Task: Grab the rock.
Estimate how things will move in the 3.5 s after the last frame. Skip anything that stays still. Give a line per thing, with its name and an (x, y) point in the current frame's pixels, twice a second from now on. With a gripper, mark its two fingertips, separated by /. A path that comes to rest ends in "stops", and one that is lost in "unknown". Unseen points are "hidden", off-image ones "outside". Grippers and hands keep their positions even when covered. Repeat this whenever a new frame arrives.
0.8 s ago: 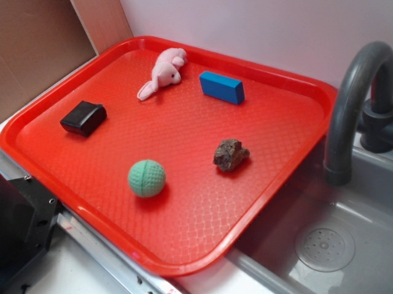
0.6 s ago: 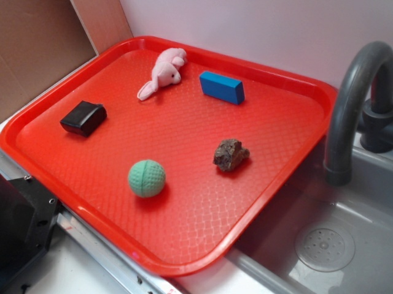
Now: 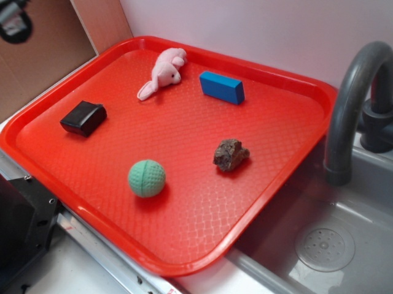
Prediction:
robot's right gripper: outside/(16, 18) (100, 15)/(106, 53) (193, 57)/(185, 101) (234, 102)/(219, 142) (242, 133)/(226, 169) (250, 145)/(236, 177) (249, 149)/(237, 175) (164, 76)/(169, 94)

